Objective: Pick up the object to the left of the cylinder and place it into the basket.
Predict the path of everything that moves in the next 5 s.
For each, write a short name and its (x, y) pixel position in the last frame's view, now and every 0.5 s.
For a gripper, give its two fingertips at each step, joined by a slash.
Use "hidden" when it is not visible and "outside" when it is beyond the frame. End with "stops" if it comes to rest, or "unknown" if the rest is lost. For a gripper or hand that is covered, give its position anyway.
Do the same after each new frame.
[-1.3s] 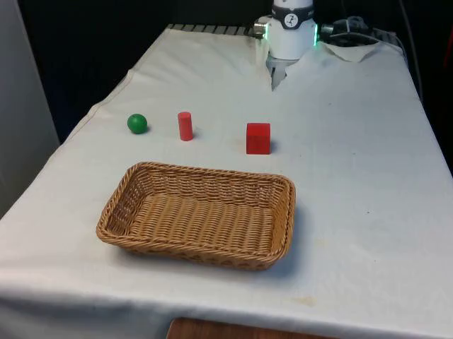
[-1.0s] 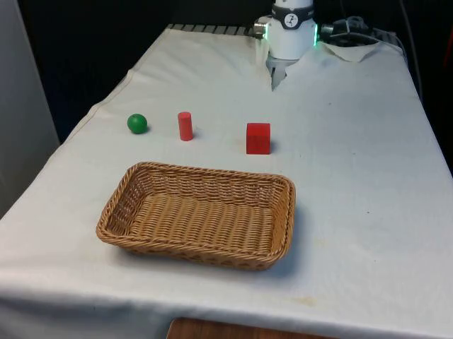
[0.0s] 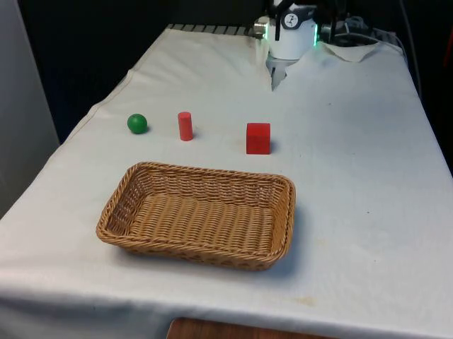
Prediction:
red cube: (258, 138) (258, 138) (258, 138) (258, 138) (258, 138) (258, 138) (251, 138) (247, 135) (243, 128) (238, 120) (228, 117)
black two-finger gripper: (277, 40)/(331, 43) (266, 60)/(317, 65) (254, 80)/(303, 86) (242, 100)/(289, 107) (235, 119)/(280, 129) (230, 128)/(272, 138) (234, 133)/(264, 142) (233, 131)/(260, 139) (229, 124)/(258, 132) (221, 115)/(253, 125) (210, 112)/(244, 123)

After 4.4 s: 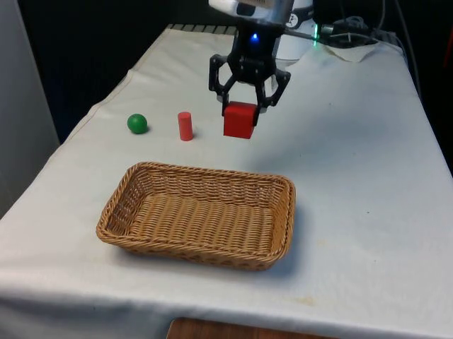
red cube: (240, 120) (230, 118) (219, 125) (209, 156) (205, 181) (210, 197) (214, 207) (214, 211) stops
black two-finger gripper: (224, 116)/(255, 125) (213, 112)/(246, 123) (201, 119)/(236, 131) (191, 150)/(227, 162) (187, 175)/(222, 188) (193, 191)/(226, 203) (189, 195)/(236, 207) (183, 184)/(239, 196) (182, 161)/(239, 172) (185, 144)/(242, 154) (189, 133)/(244, 141)

